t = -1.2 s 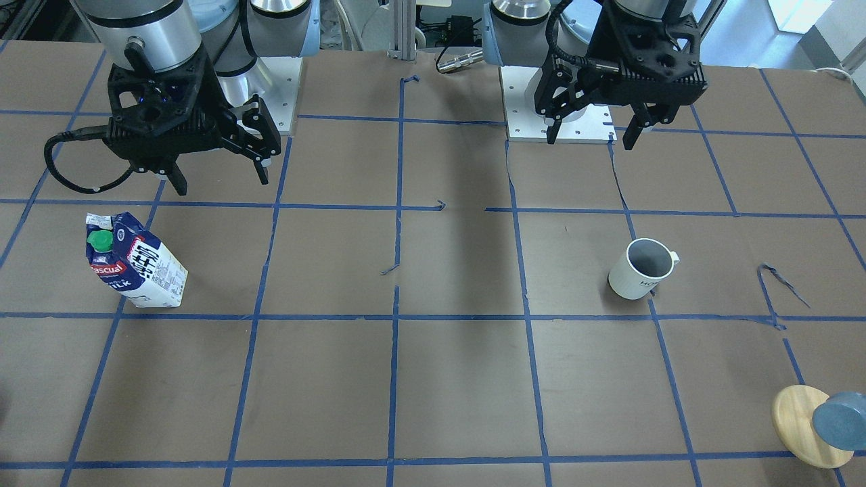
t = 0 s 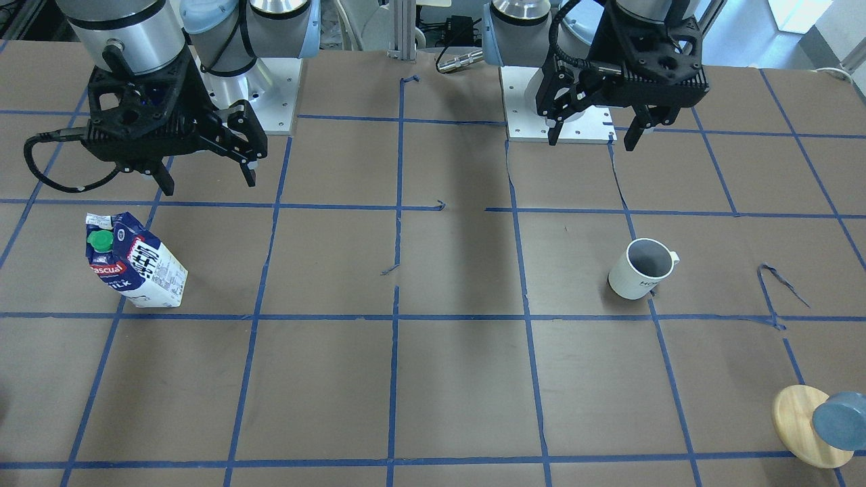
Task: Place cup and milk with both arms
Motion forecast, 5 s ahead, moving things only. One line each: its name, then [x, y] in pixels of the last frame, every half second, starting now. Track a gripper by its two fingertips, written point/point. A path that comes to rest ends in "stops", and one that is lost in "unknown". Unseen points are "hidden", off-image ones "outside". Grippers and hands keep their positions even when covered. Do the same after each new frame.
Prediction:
white mug: [641, 268] [641, 268] [641, 268] [641, 268] [641, 268] [641, 268] [641, 268] [634, 272] [576, 260] [467, 228] [405, 223]
robot's left gripper: [623, 146]/[554, 142] [622, 149]/[553, 144] [623, 148]/[554, 143] [634, 161]/[567, 154] [650, 233]/[595, 228] [644, 255]/[595, 253] [634, 259]/[603, 258] [623, 262]/[621, 262] [556, 270]/[554, 271] [411, 219]/[409, 220] [371, 226]/[369, 227]
robot's right gripper: [249, 183]/[176, 190] [248, 182]/[174, 190] [246, 183]/[172, 190] [245, 183]/[171, 190] [202, 193]/[127, 199] [122, 224]/[53, 231] [140, 248]/[78, 256] [141, 263]/[82, 270] [137, 265]/[95, 270] [126, 264]/[102, 267] [105, 259]/[90, 262]

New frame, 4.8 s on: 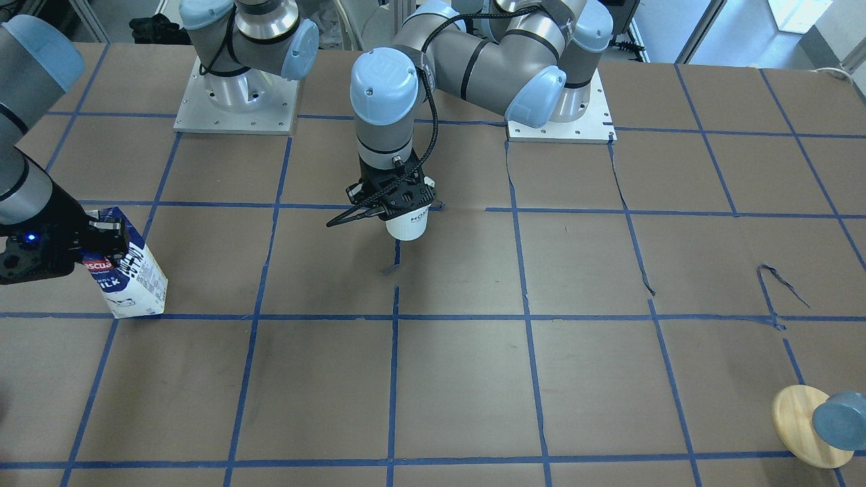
blue and white milk carton: [127, 265] [148, 266] [168, 266] [191, 267] [234, 270] [296, 279] [323, 286] [342, 293] [352, 297] stops
white mug: [407, 211] [403, 238] [399, 264] [395, 288] stops
robot's left gripper: [386, 210]/[384, 211] [360, 260]/[357, 261] [373, 286]/[370, 287] [396, 287]/[368, 296] [454, 242]/[399, 253] [514, 155]/[453, 156] [588, 149]/[523, 142] [625, 153]/[558, 143] stops
robot's right gripper: [118, 262]/[101, 264] [97, 261]/[82, 263] [139, 265]/[125, 266] [183, 264]/[170, 264] [227, 270]/[215, 270] [290, 278]/[280, 278] [334, 288]/[324, 287] [348, 290]/[336, 290] [355, 288]/[328, 288] [357, 292]/[302, 291] [249, 261]/[174, 261]

